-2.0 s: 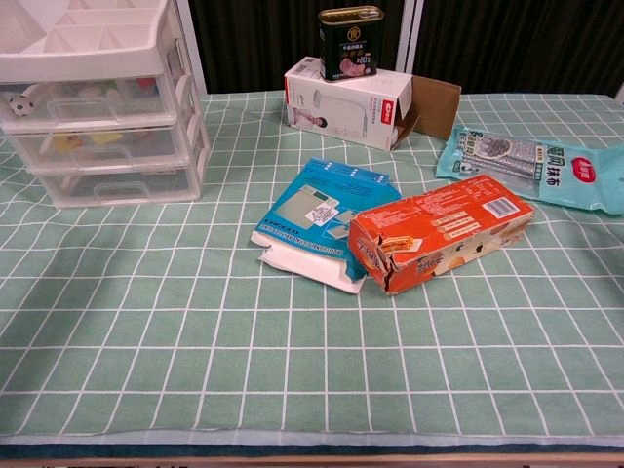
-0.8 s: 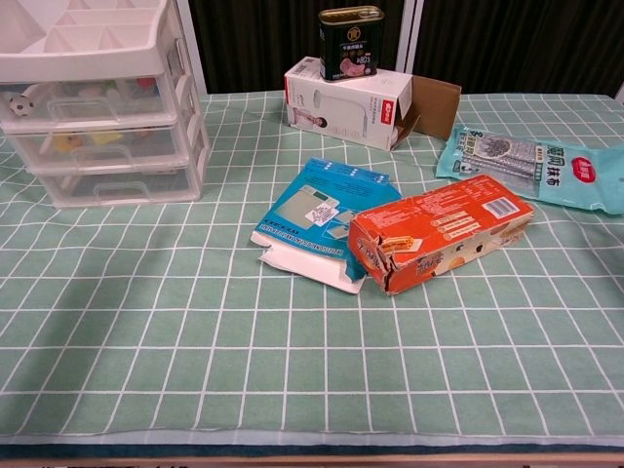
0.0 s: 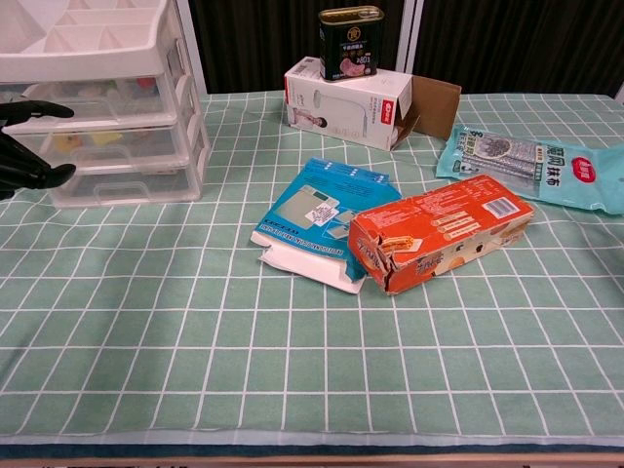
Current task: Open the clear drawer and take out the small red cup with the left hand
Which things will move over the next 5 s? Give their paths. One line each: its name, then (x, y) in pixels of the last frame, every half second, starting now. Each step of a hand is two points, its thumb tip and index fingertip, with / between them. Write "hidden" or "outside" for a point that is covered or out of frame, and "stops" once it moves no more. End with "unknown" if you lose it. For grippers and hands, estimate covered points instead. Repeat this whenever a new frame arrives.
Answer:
left hand: (73, 169)/(71, 113) (85, 159)/(77, 110) (102, 156)/(94, 116) (116, 153)/(113, 119) (121, 154)/(120, 122) (120, 159)/(123, 129) (112, 171)/(122, 141) (91, 158)/(110, 112) (42, 127)/(65, 80) (13, 130)/(35, 86) (13, 135)/(34, 89)

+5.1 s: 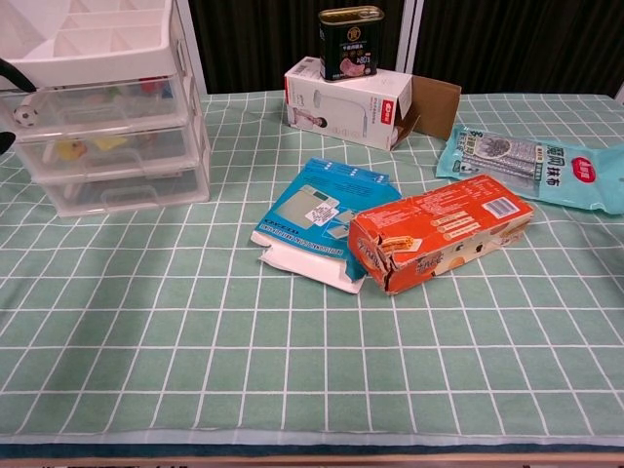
small red cup: (151, 84) (148, 93) (139, 108) (137, 107) (139, 122) (138, 131) (139, 135) stops
clear plastic drawer: (97, 96) (97, 103) (94, 116) (92, 121) (92, 137) (91, 145) (94, 149) stops
left hand: (13, 137)/(34, 90) (16, 126)/(29, 96) (16, 114)/(18, 105) (10, 119)/(14, 110) (15, 139)/(18, 131) (10, 152)/(15, 139) (9, 163)/(22, 126) (8, 133)/(28, 78) (43, 87)/(68, 57) (76, 120)/(97, 96) (98, 133)/(119, 112)

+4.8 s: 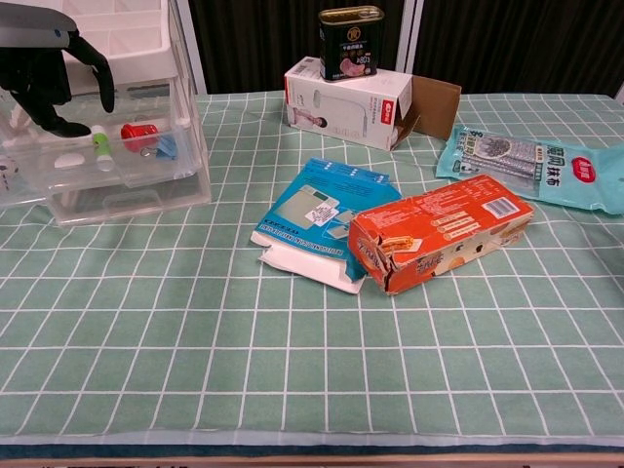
small red cup: (139, 137) (139, 137) (139, 137) (139, 138) (135, 133) (110, 97) (75, 130) (41, 236) (51, 287) (78, 325) (88, 326)
left hand: (89, 131)/(109, 109) (113, 137)/(135, 117) (122, 142)/(146, 122) (129, 146)/(151, 125) (125, 141)/(146, 120) (99, 107)/(124, 82) (60, 141)/(94, 114) (21, 246)/(64, 218) (33, 297)/(71, 271) (48, 331)/(82, 300) (43, 315)/(84, 269)

